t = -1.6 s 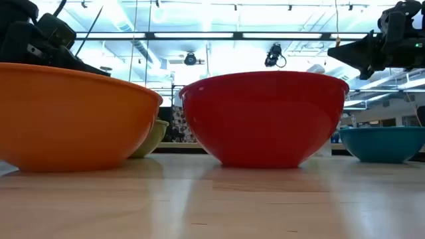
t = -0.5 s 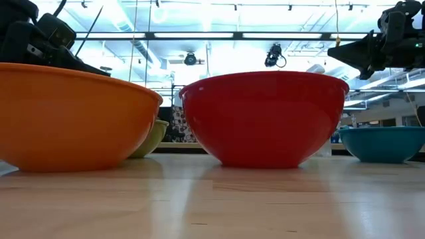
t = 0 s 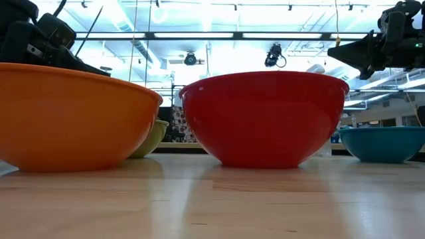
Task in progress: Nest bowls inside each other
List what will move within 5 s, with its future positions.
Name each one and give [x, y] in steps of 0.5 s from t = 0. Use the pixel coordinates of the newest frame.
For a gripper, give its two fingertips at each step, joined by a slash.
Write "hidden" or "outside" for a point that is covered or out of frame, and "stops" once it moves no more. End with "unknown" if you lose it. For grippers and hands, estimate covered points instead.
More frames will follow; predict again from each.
robot's left gripper: [108, 78]/[108, 78] [111, 62]/[111, 61] [113, 49]/[112, 49] [115, 43]/[115, 43] [120, 40]/[120, 39] [149, 26]/[149, 26] [167, 23]/[169, 19] [162, 19]/[165, 11] [137, 37]/[137, 25] [44, 83]/[50, 77] [33, 108]/[42, 104]
robot's right gripper: [328, 53]/[328, 53] [328, 53]/[328, 53] [335, 27]/[335, 28] [337, 25]/[337, 26] [331, 34]/[331, 34] [302, 19]/[302, 20] [277, 28]/[277, 29] [254, 31]/[257, 40] [237, 28]/[241, 38] [230, 38]/[235, 48] [228, 38]/[233, 48]

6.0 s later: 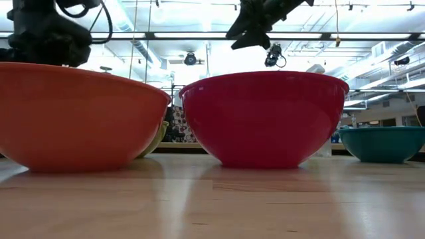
orange bowl: [73, 117] [72, 117] [70, 114] [75, 98] [133, 81] [191, 65] [237, 51] hidden hidden hidden hidden
large red bowl: [264, 119] [264, 119] [264, 119] [264, 119] [264, 119] [264, 119] [262, 119] [254, 119] stops
robot's left gripper: [38, 102]/[50, 98] [49, 112]/[62, 107] [49, 123]/[54, 120] [53, 98]/[53, 97] [93, 42]/[93, 41] [158, 55]/[158, 54] [220, 89]/[221, 88] [221, 100]/[225, 94] [149, 101]/[156, 96] [110, 127]/[118, 125] [114, 127]/[114, 126]
robot's right gripper: [227, 36]/[232, 46] [226, 34]/[231, 46] [226, 34]/[230, 45] [225, 33]/[229, 44] [225, 32]/[230, 44] [243, 33]/[247, 41] [290, 28]/[296, 36] [302, 45]/[309, 53] [270, 53]/[275, 61] [252, 62]/[256, 72] [251, 61]/[255, 69]

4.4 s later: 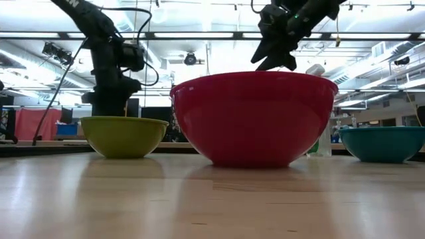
olive green bowl: [124, 137] [130, 133] [169, 118] [230, 95] hidden hidden hidden hidden hidden hidden hidden
teal bowl: [384, 144] [384, 144] [384, 144] [384, 144] [384, 144] [384, 144] [384, 144] [385, 144] [386, 144] [391, 141] [332, 80]
robot's left gripper: [112, 125]/[120, 123] [108, 133]/[110, 133] [158, 77]/[158, 77] [224, 81]/[225, 80] [226, 79]/[232, 67] [200, 72]/[203, 64] [211, 76]/[215, 67] [210, 106]/[215, 100] [198, 79]/[201, 74] [191, 83]/[194, 77] [184, 77]/[187, 71]
robot's right gripper: [252, 62]/[256, 71] [251, 60]/[254, 69] [267, 69]/[272, 77] [311, 78]/[319, 84] [332, 91]/[340, 95] [342, 109]/[352, 111] [358, 120]/[369, 121] [358, 118]/[369, 120] [359, 132]/[370, 132] [380, 145]/[381, 145] [324, 74]/[324, 75]

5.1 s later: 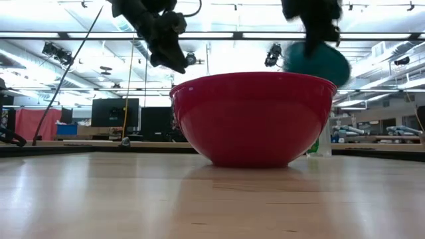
teal bowl: [316, 66] [270, 65] hidden hidden hidden hidden hidden hidden hidden hidden hidden
robot's left gripper: [185, 72]/[187, 67] [180, 63]/[180, 55] [188, 92]/[193, 83] [214, 129]/[222, 123] [214, 146]/[222, 142] [212, 124]/[213, 123] [228, 70]/[228, 69] [235, 98]/[243, 87] [200, 54]/[203, 42] [142, 57]/[144, 47] [124, 68]/[124, 64]
robot's right gripper: [307, 57]/[307, 58] [266, 54]/[266, 56] [256, 32]/[257, 55] [278, 11]/[285, 27] [283, 14]/[290, 28] [287, 16]/[293, 28] [304, 24]/[311, 33] [292, 19]/[298, 30] [297, 38]/[300, 50] [319, 58]/[320, 71] [325, 65]/[326, 77]

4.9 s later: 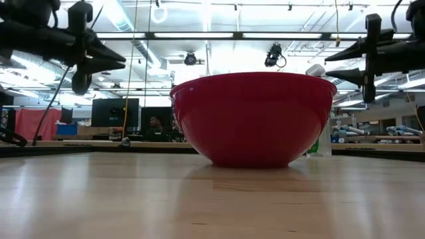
robot's left gripper: [126, 66]/[126, 61] [120, 76]/[120, 76] stops
robot's right gripper: [325, 61]/[326, 73] [324, 75]/[325, 87] [324, 78]/[325, 84] stops

